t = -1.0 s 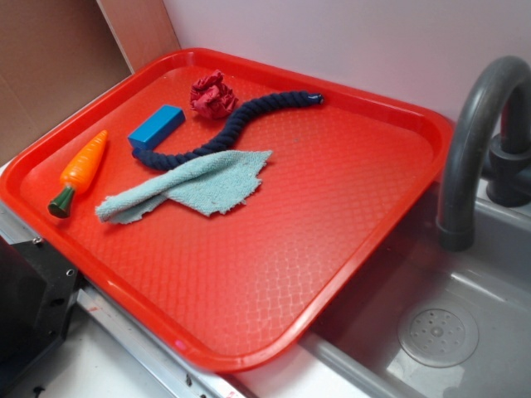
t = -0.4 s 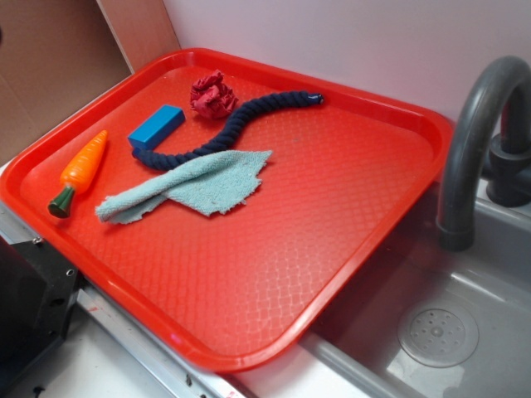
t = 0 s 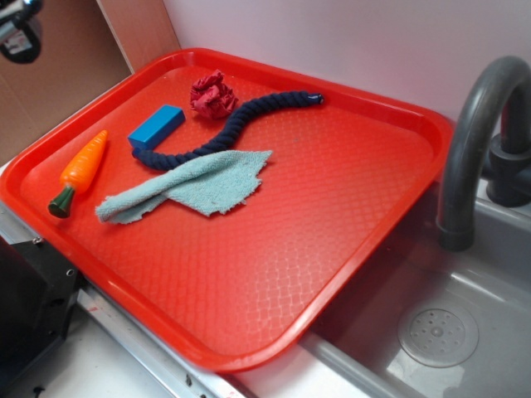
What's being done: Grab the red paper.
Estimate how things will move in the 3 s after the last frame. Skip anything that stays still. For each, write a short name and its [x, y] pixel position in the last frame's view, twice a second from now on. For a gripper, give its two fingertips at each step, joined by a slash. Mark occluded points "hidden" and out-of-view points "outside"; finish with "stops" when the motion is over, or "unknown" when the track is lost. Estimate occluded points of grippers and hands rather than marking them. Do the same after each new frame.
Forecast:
crumpled red paper: [213, 96] [213, 96] [213, 96] [213, 96] [204, 87] [182, 64] [161, 41]
robot's right gripper: [47, 16]/[47, 49] [133, 30]/[117, 64] [201, 48]/[181, 82] [220, 81]/[198, 114] [225, 105]/[204, 136] [221, 103]/[205, 126] [180, 54]/[175, 76]

